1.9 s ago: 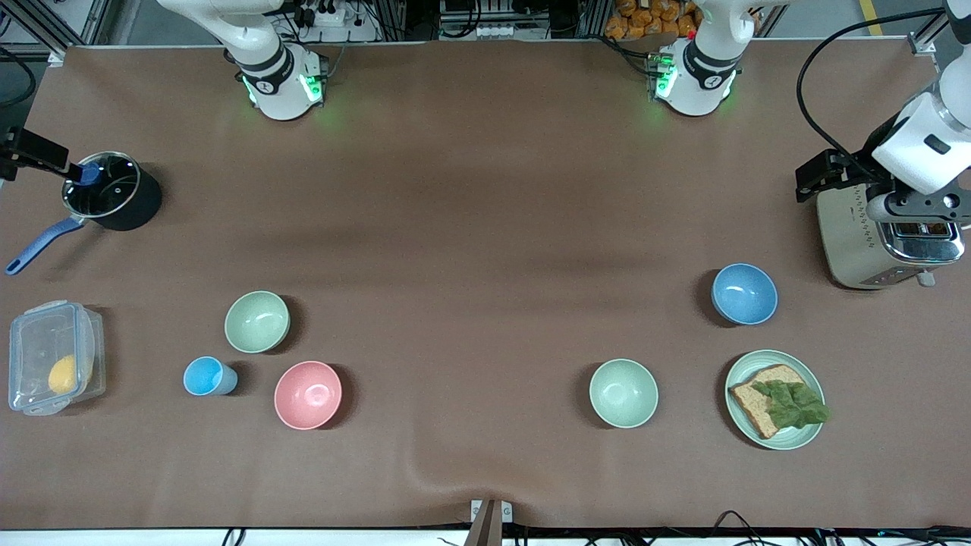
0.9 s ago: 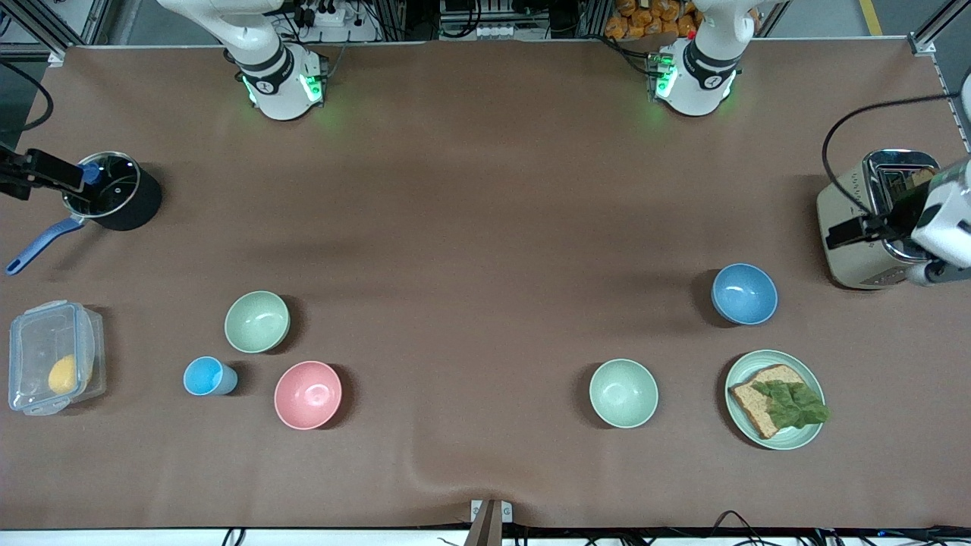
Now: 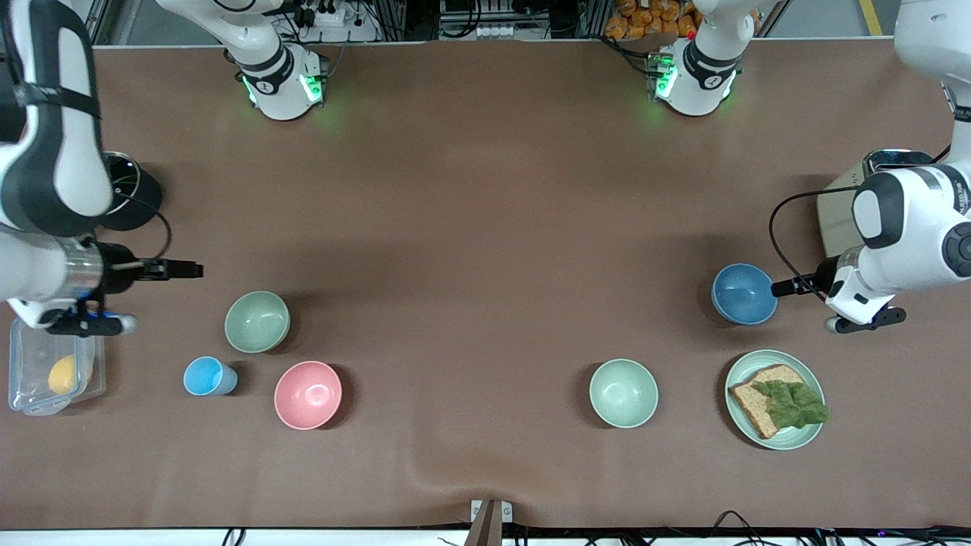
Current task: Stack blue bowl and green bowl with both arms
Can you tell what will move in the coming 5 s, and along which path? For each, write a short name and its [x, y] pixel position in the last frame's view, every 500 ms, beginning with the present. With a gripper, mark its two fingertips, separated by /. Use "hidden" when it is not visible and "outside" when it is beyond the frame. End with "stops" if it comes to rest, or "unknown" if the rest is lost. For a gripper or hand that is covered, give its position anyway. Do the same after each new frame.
green bowl: [256, 322] [256, 322] [256, 322] [256, 322] [256, 322] [257, 321] [268, 320] [282, 318] [326, 312] [402, 298] [465, 288]
robot's left gripper: [776, 291]/[814, 283] [772, 292]/[801, 284] [767, 293]/[789, 287] [772, 292]/[780, 290] [776, 293]/[778, 292] [775, 295]/[777, 295] [766, 296]/[768, 296] stops
robot's right gripper: [154, 271]/[198, 271] [172, 275]/[215, 276] [211, 283]/[254, 280] [178, 294]/[220, 299] [201, 312]/[238, 321] [211, 318]/[245, 325] [244, 309]/[277, 315] [264, 308]/[274, 310] [304, 309]/[308, 309] [375, 294]/[380, 295] [448, 280]/[452, 281]

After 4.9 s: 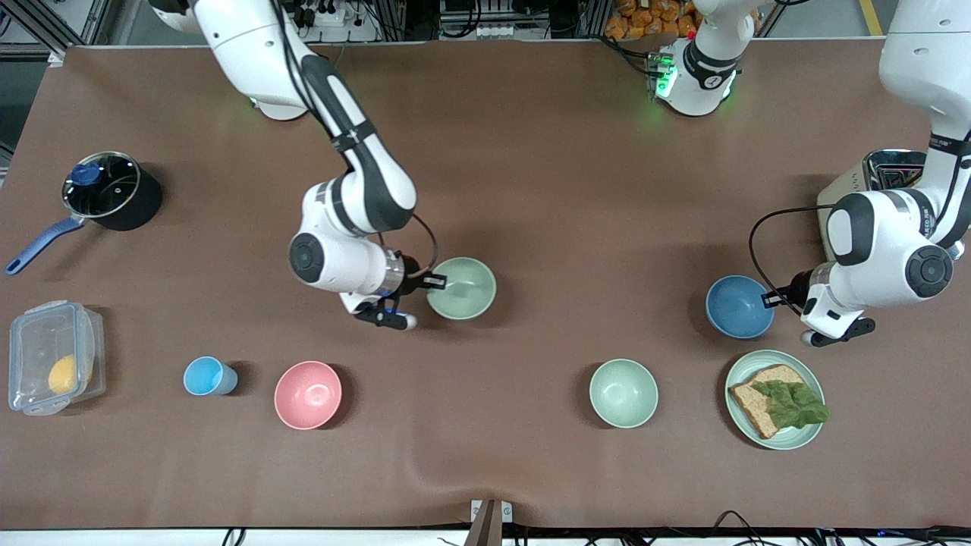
green bowl: [461, 288] [496, 288] [504, 294] [504, 295] [504, 296] [504, 296] [504, 296] [504, 296] [504, 296] hidden hidden
blue bowl: [739, 306] [737, 308] [731, 308] [720, 307] [691, 304] [650, 299] [604, 296] [556, 295] [517, 296] [505, 297] [505, 294]
robot's left gripper: [766, 299]/[768, 298] [765, 300]/[767, 300] [759, 299]/[761, 299] [754, 298]/[756, 297] [719, 293]/[721, 292] [675, 285]/[677, 284] [631, 276]/[633, 274] [582, 273]/[583, 272] [540, 276]/[542, 275] [530, 279]/[532, 278] [530, 277]/[531, 276]
robot's right gripper: [440, 282]/[444, 283] [480, 280]/[483, 281] [476, 284]/[495, 290] [470, 283]/[500, 298] [417, 278]/[438, 309] [406, 302]/[413, 342] [436, 299]/[441, 336] [457, 294]/[466, 330] stops

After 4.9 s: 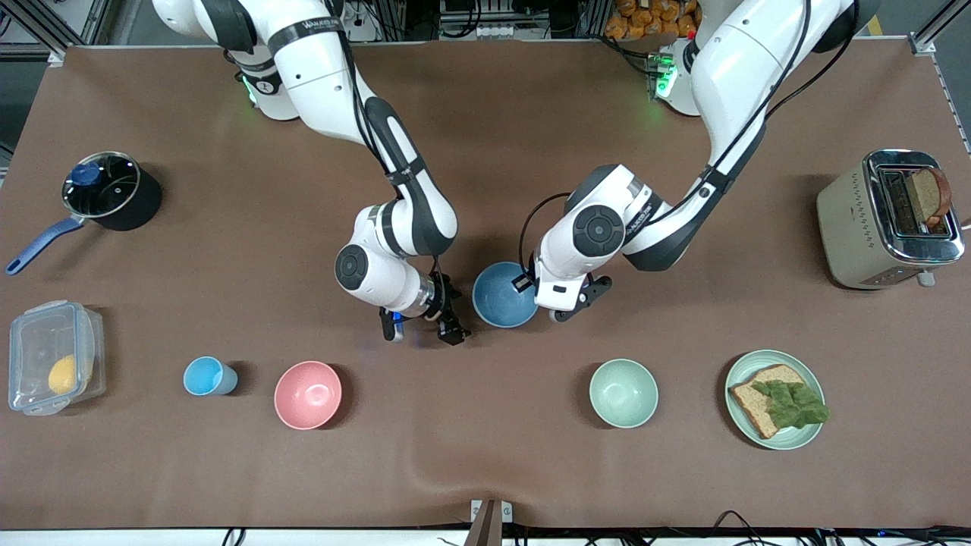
robot's left gripper: [530, 278]/[531, 276] [527, 278]/[528, 277] [524, 276]/[525, 275] [520, 284]/[534, 274] [524, 301]/[557, 277] [586, 293]/[629, 271] [659, 263]/[709, 244] [775, 225]/[833, 212] [826, 204]/[888, 195] [821, 195]/[884, 190] [815, 190]/[878, 186]
robot's right gripper: [459, 297]/[467, 333] [459, 297]/[468, 333] [459, 297]/[468, 333] [458, 298]/[467, 333] [449, 305]/[457, 341] [353, 290]/[368, 331] [268, 274]/[289, 315] [226, 267]/[251, 305] [232, 253]/[273, 278] [154, 205]/[207, 208] [87, 222]/[147, 212]

